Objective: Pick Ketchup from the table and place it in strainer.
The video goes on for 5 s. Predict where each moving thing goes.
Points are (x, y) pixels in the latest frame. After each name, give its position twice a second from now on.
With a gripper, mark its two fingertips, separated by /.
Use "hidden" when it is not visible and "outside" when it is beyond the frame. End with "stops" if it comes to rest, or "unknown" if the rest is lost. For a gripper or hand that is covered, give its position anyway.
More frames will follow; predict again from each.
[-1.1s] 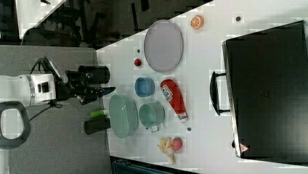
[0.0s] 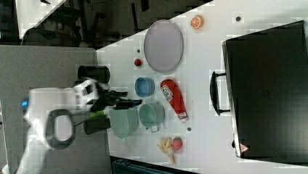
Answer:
red ketchup bottle: (174, 99) (174, 99) (174, 99) (173, 99) (169, 96) (153, 95) (129, 97) (118, 107) (113, 114) (118, 116) (123, 118)
black robot gripper: (142, 102)/(128, 94) (158, 98)/(144, 94) (172, 97)/(159, 96) (179, 100)/(168, 99) (174, 97)/(164, 96) (159, 96)/(149, 95) (135, 97)/(125, 97) (124, 108)/(115, 107) (117, 116)/(110, 115) (121, 118)/(114, 116) (123, 119)/(117, 117)

